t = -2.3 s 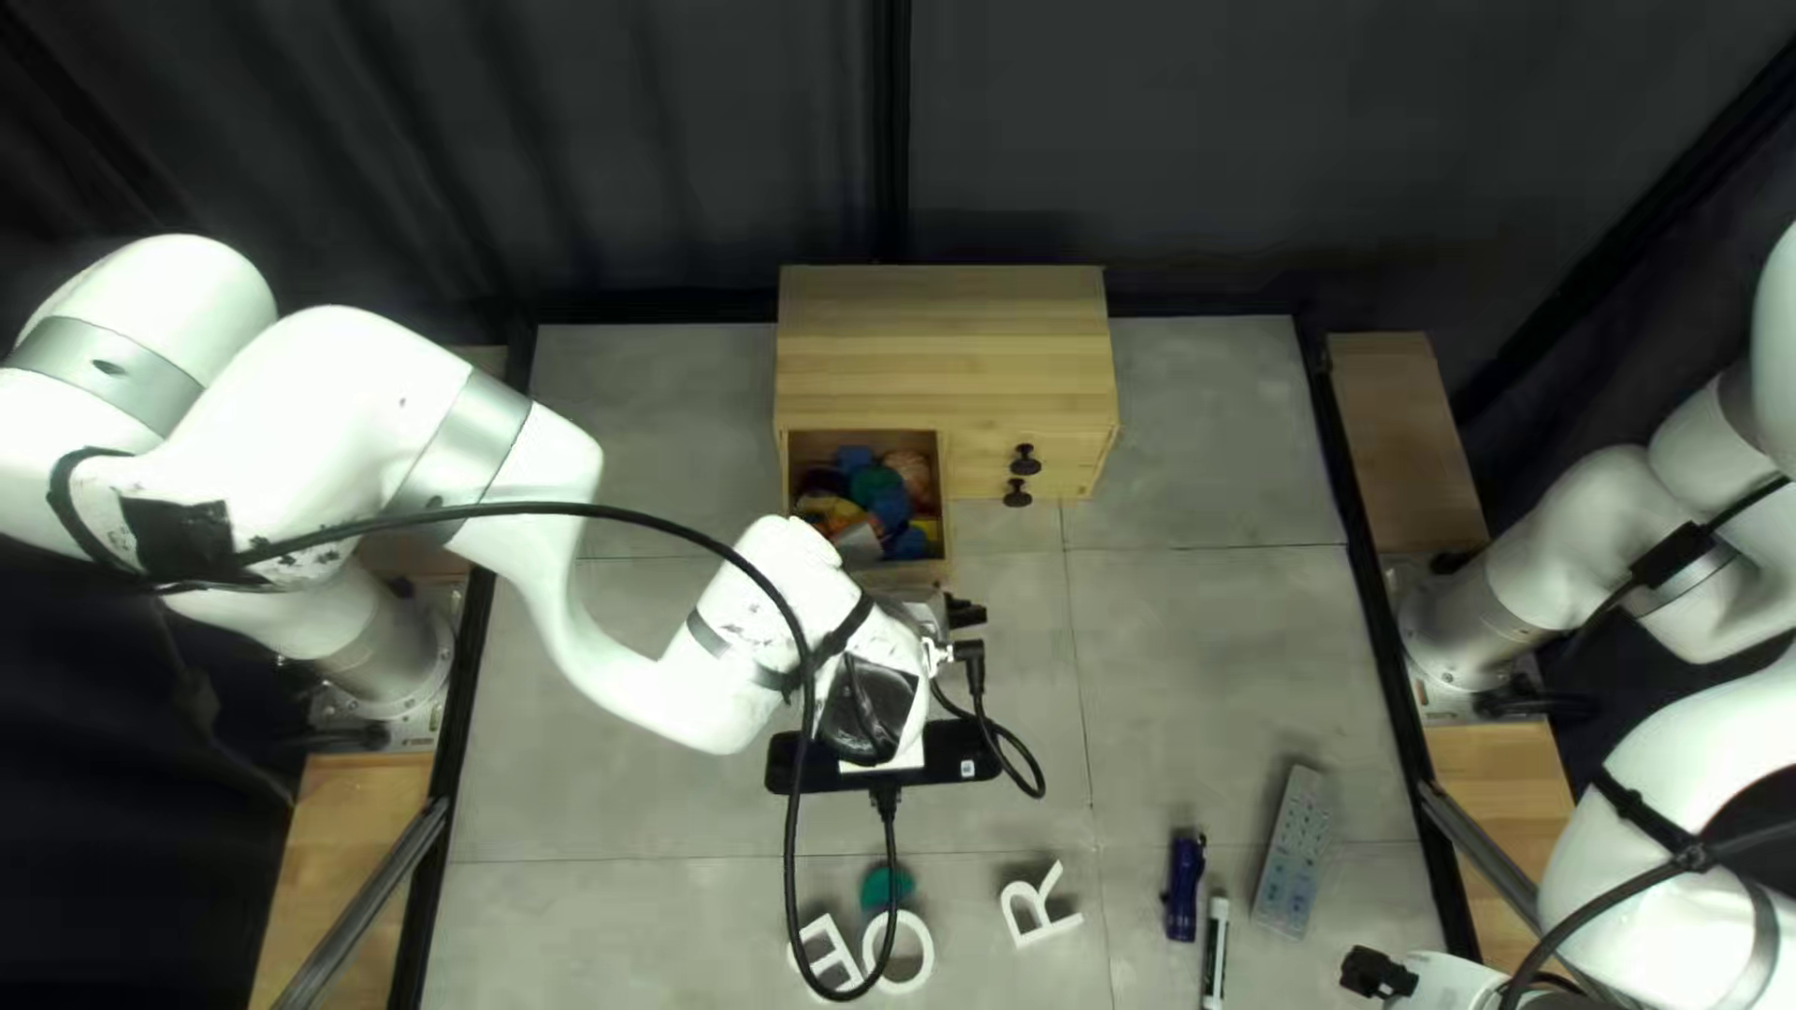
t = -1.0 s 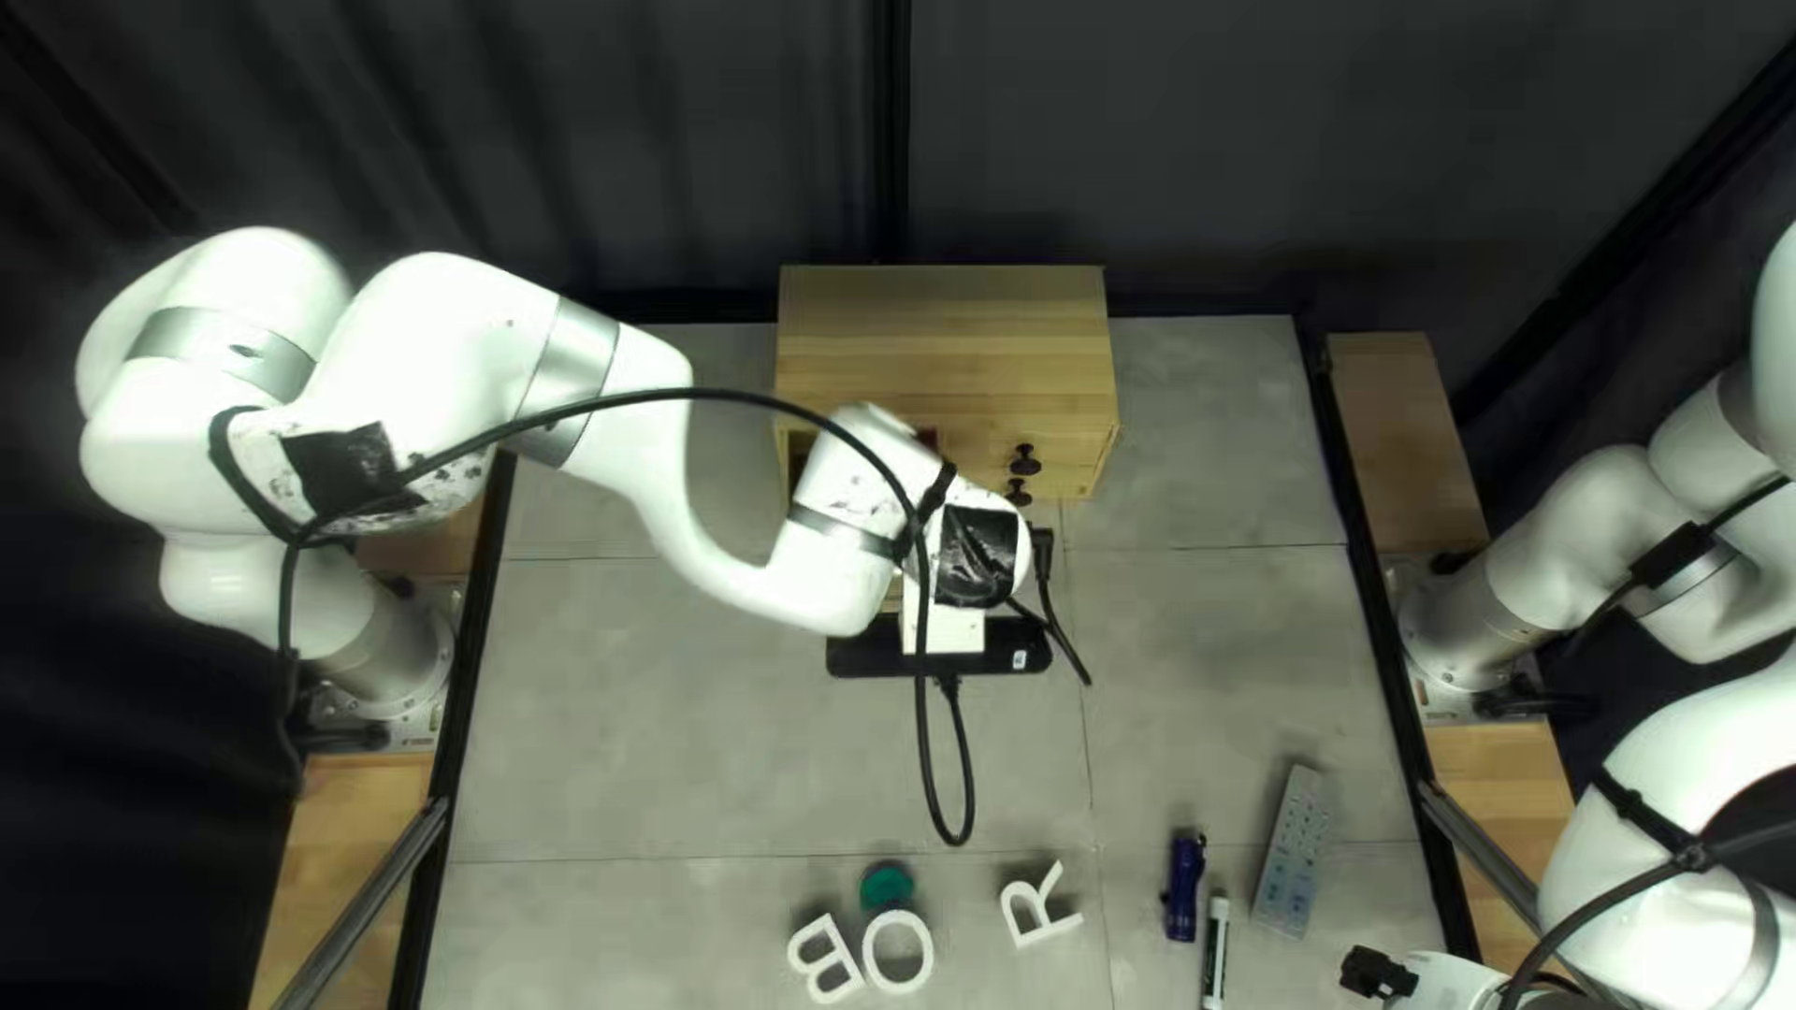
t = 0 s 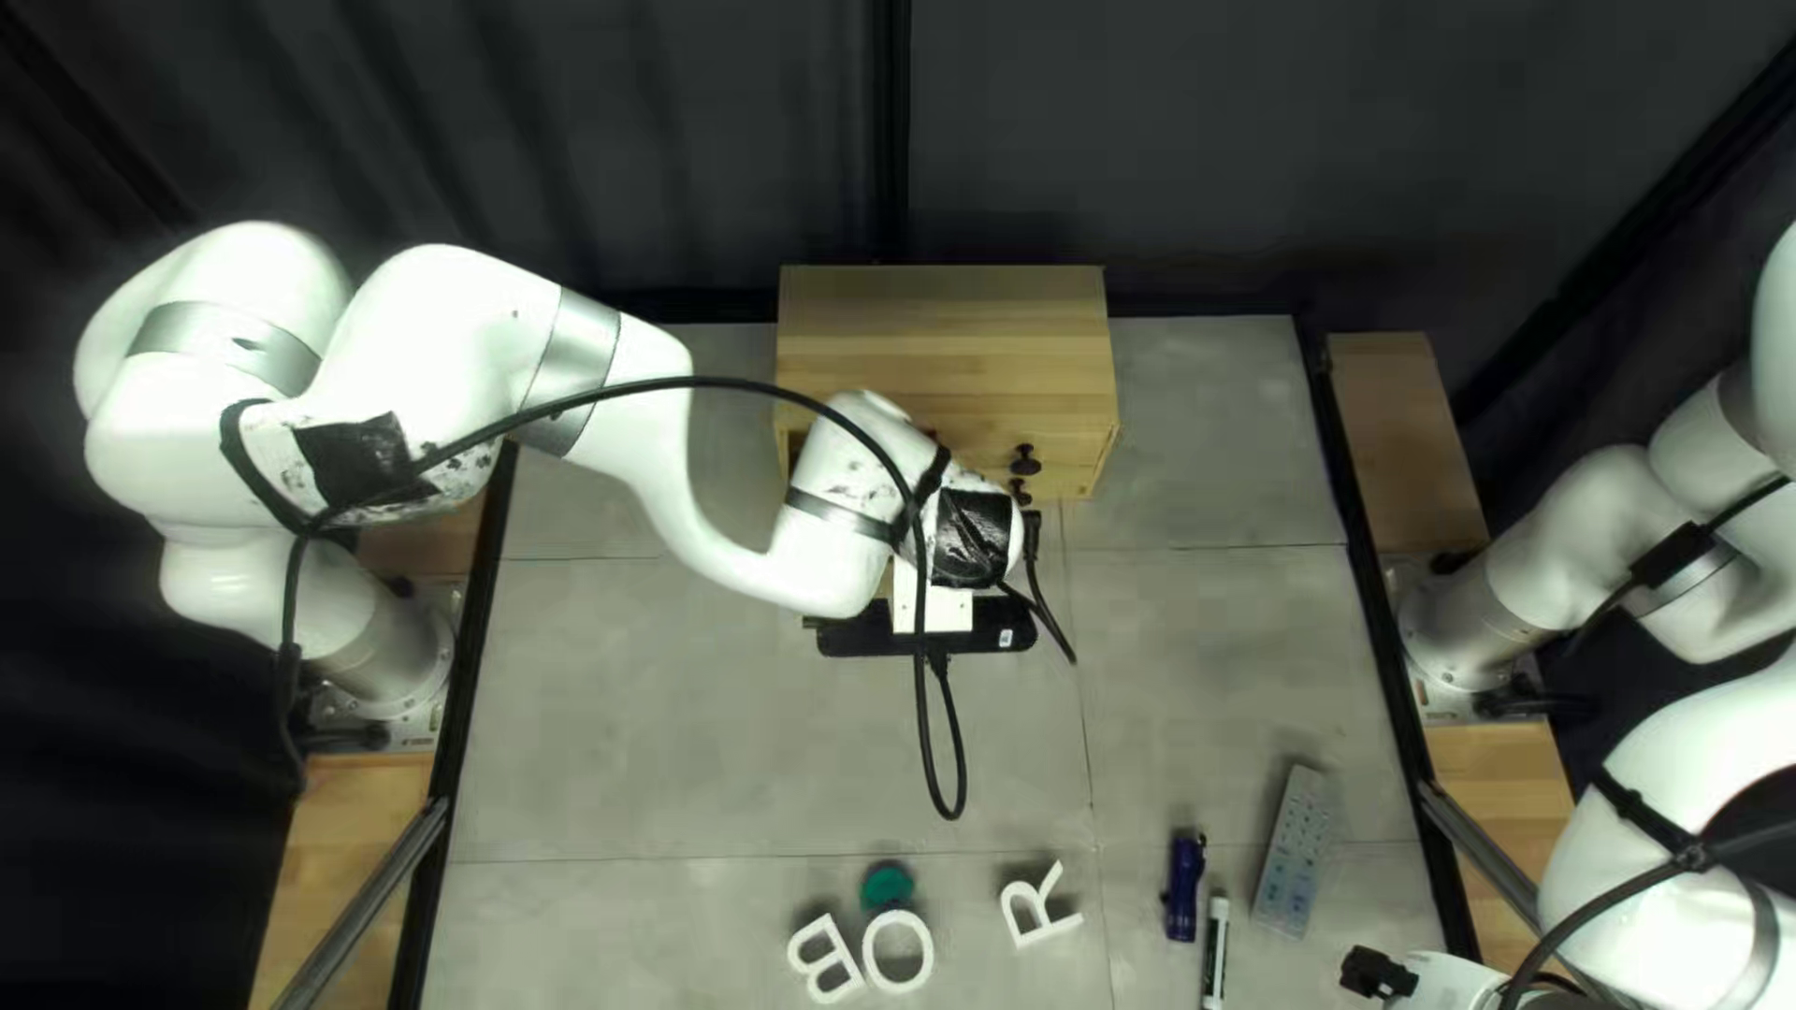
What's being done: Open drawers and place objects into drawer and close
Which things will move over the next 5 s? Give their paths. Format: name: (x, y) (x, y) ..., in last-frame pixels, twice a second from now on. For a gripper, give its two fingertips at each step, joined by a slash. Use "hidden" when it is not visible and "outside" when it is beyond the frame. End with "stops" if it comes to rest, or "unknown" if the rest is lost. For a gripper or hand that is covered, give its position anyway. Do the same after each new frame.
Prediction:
left gripper: (881, 598)/(898, 598) (879, 595)/(896, 595) (878, 595)/(895, 595) (889, 598)/(906, 598) (895, 598)/(912, 598) (895, 598)/(912, 598) (887, 668)/(904, 668) (881, 685)/(898, 685) stops

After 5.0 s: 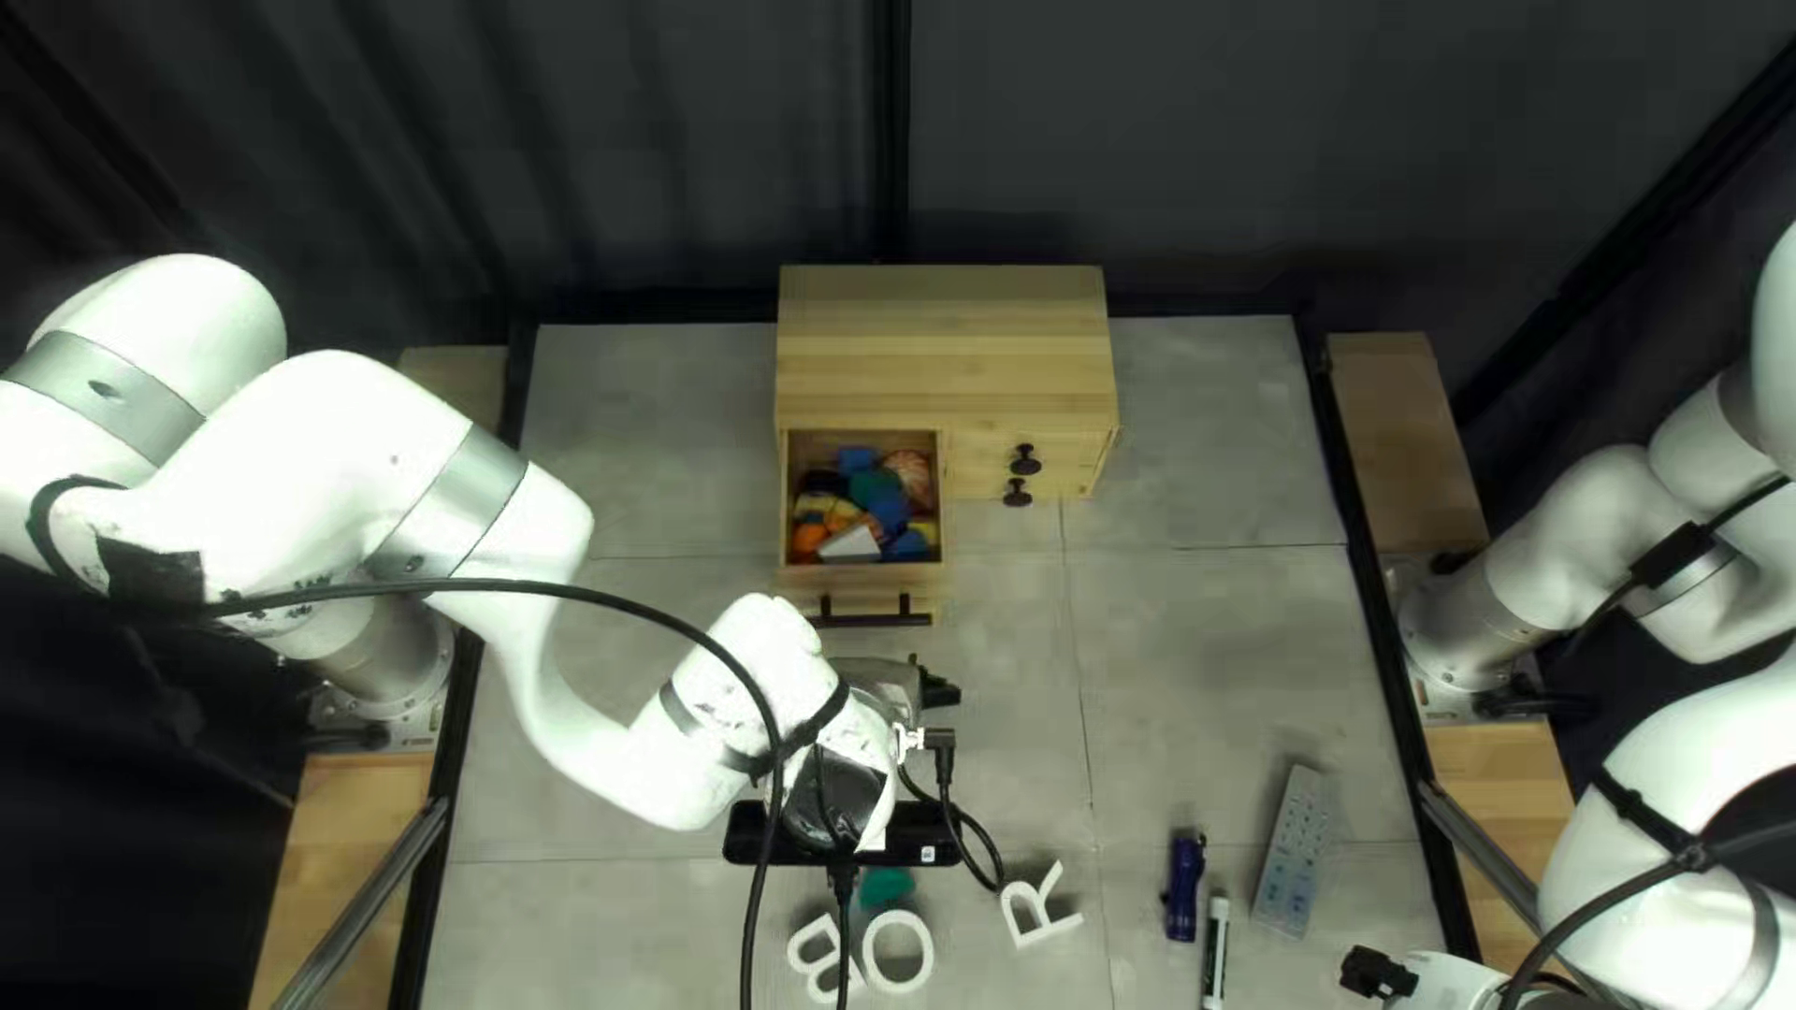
left gripper: (873, 693)/(890, 693) (878, 698)/(895, 698) (878, 671)/(895, 671) (875, 641)/(892, 641) (873, 614)/(890, 614) (873, 595)/(889, 595) (869, 591)/(886, 591) (866, 588)/(883, 588) (861, 586)/(878, 586) stops

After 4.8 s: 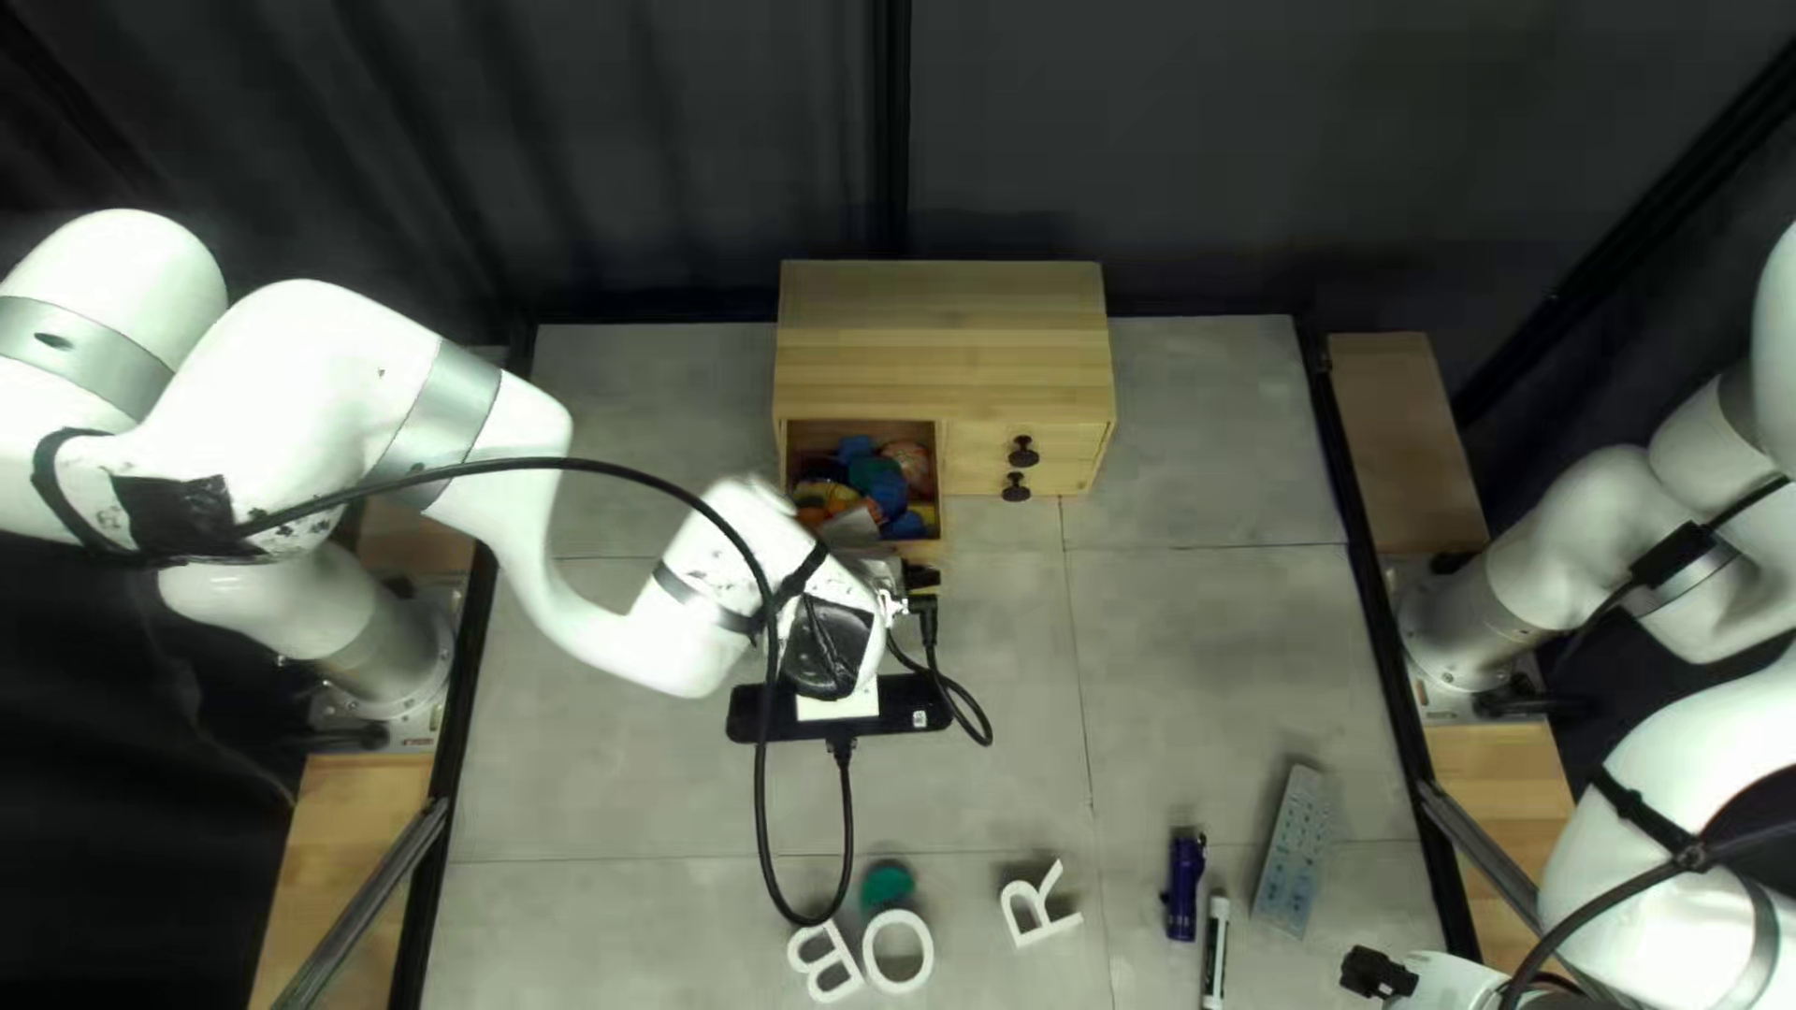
left gripper: (850, 586)/(867, 586) (844, 584)/(861, 584) (848, 581)/(865, 581) (875, 618)/(892, 618) (884, 641)/(901, 641) (887, 656)/(903, 656) (885, 656)/(902, 656) (876, 648)/(892, 648) (869, 630)/(886, 630) (873, 612)/(890, 612) (873, 603)/(890, 603)

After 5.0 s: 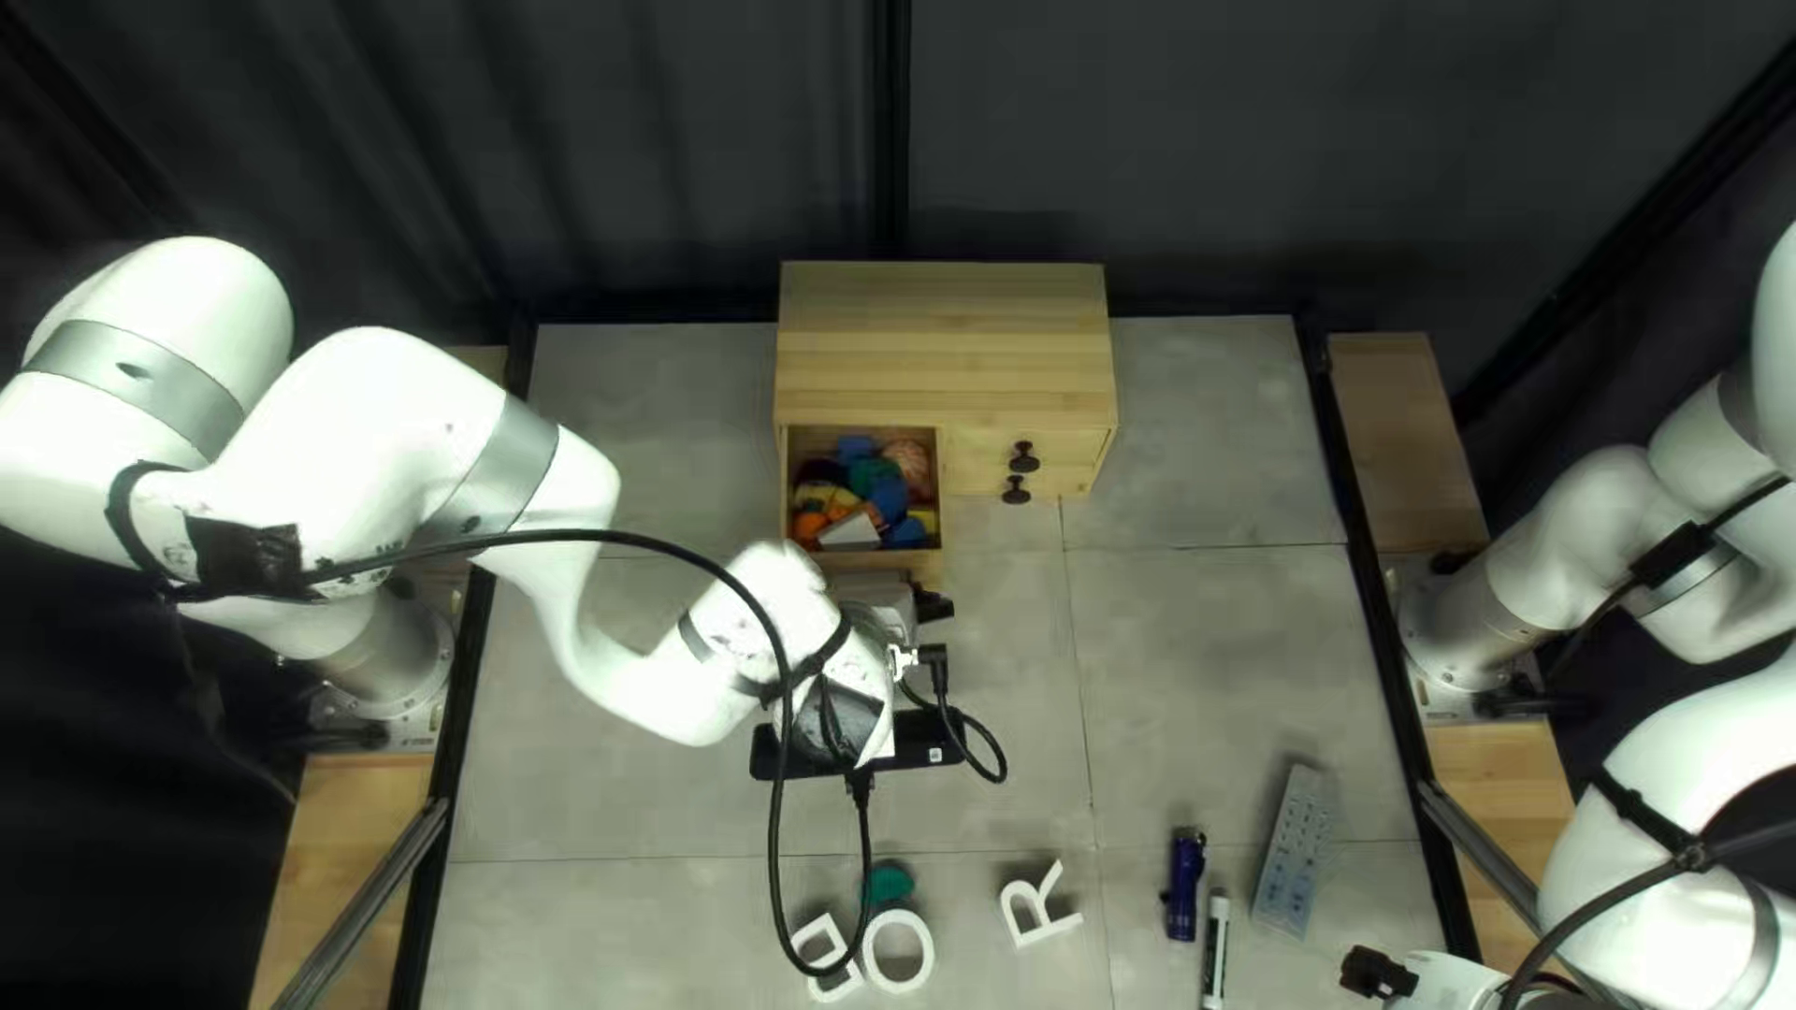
left gripper: (873, 603)/(890, 603) (873, 598)/(890, 598) (871, 590)/(887, 590) (867, 583)/(884, 583) (873, 584)/(890, 584) (857, 564)/(874, 564) (824, 524)/(841, 524) (790, 515)/(807, 515) (755, 526)/(772, 526) stops

